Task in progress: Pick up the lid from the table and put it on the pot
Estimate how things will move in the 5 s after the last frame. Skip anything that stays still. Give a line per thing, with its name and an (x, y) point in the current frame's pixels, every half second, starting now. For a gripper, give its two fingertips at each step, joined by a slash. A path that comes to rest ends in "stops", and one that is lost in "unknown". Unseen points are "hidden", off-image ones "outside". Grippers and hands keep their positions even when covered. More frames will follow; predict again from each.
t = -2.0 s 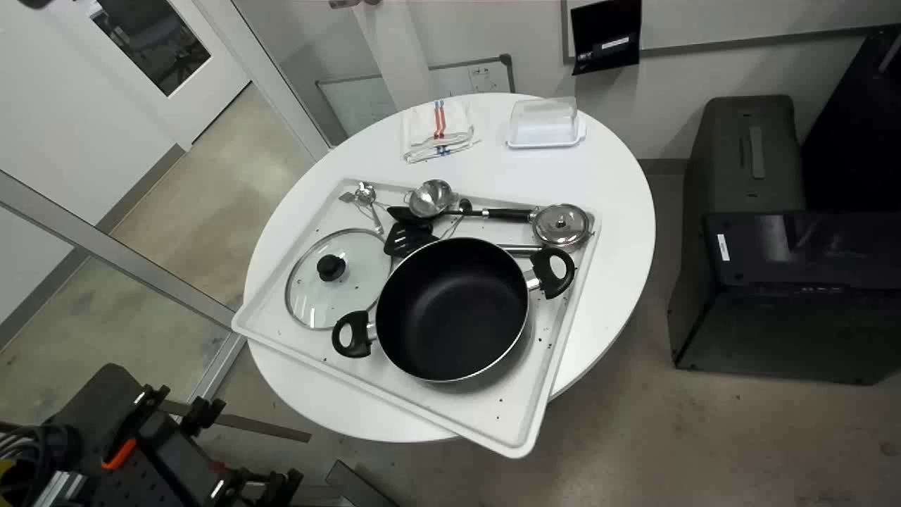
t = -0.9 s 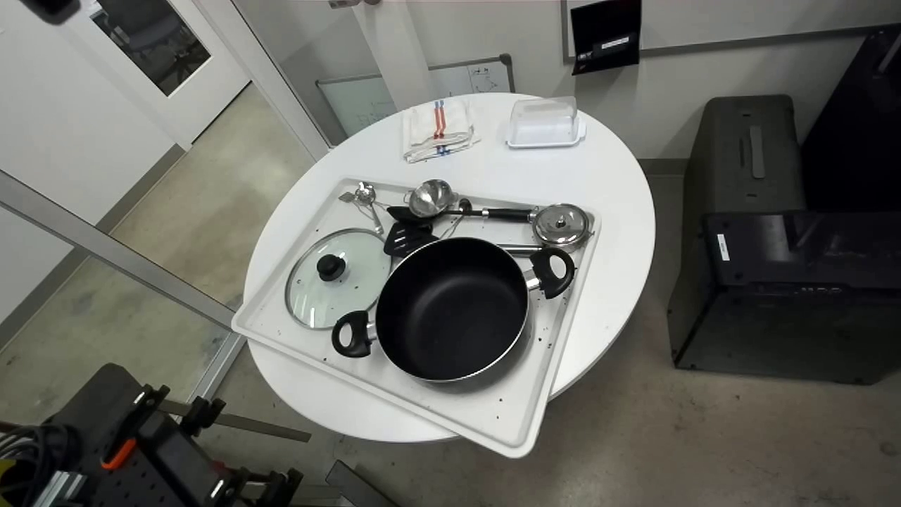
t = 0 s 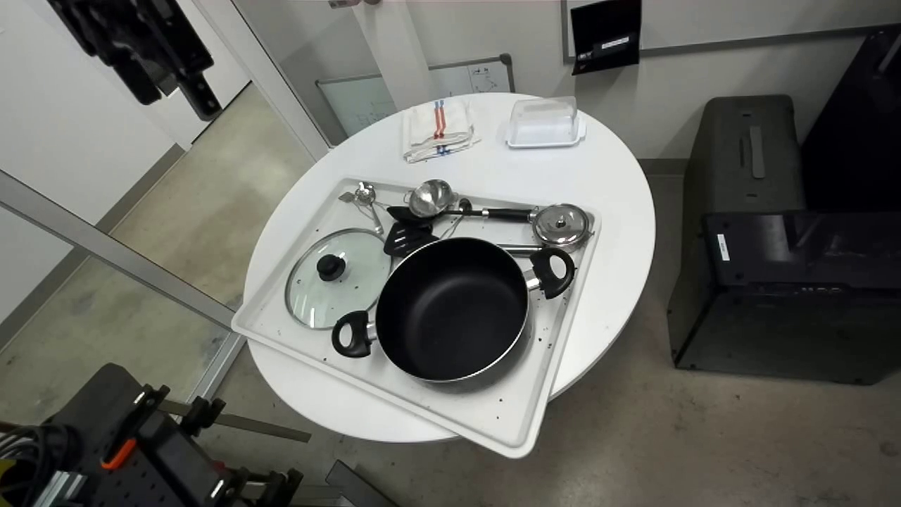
gripper: (214, 117)/(159, 103) (263, 141)/(217, 138) (290, 173)/(249, 172) (302, 203)/(263, 202) (309, 202)/(270, 203) (313, 211)/(274, 211) (313, 228)/(276, 228) (310, 250)/(276, 251) (325, 263)/(292, 262) (340, 269)/(308, 268) (349, 270)/(319, 269)

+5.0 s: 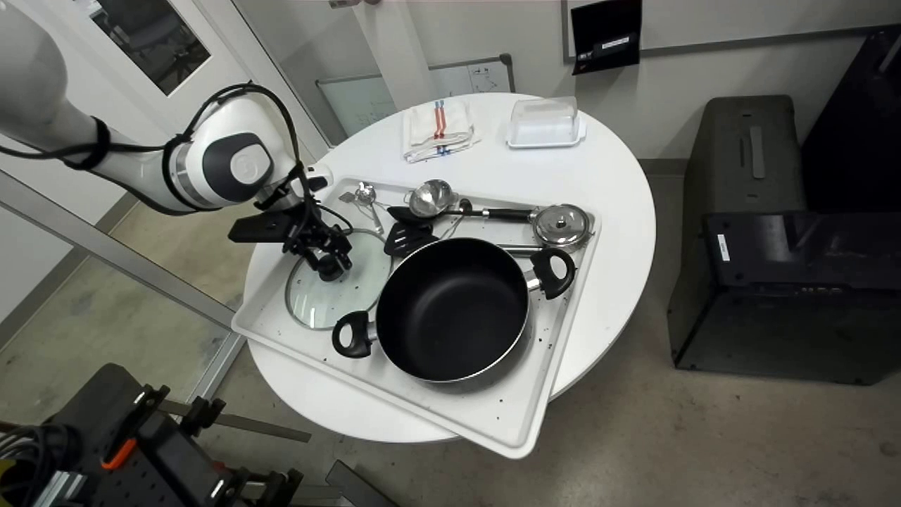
glass lid with black knob: (339, 279) (342, 278) (337, 273) (322, 265) (311, 262) (318, 259) (331, 257) (344, 264) (361, 279) (374, 294) (385, 301)
gripper: (349, 270)/(319, 269) (344, 269)/(327, 269) (339, 264)/(322, 264) (323, 256)/(305, 257) (309, 253)/(291, 254) (316, 252)/(298, 251) (327, 248)/(310, 245) (340, 257)/(323, 249) (360, 275)/(344, 262) (372, 296)/(356, 279) (386, 306)/(370, 285)

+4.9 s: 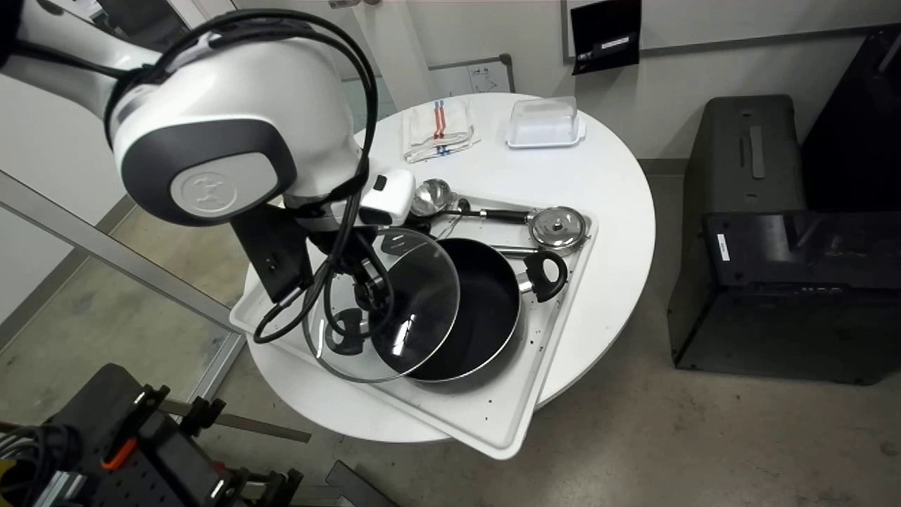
glass lid with black knob: (381, 303) (395, 298) (411, 304) (424, 309) (430, 314) (437, 315) (444, 311) (446, 309) (447, 302) (448, 297) (445, 295)
gripper: (381, 306)/(366, 286) (396, 299)/(380, 278) (414, 302)/(399, 281) (424, 308)/(412, 286) (426, 312)/(416, 290) (434, 314)/(424, 292) (440, 309)/(431, 288) (442, 307)/(432, 286) (444, 300)/(434, 279) stops

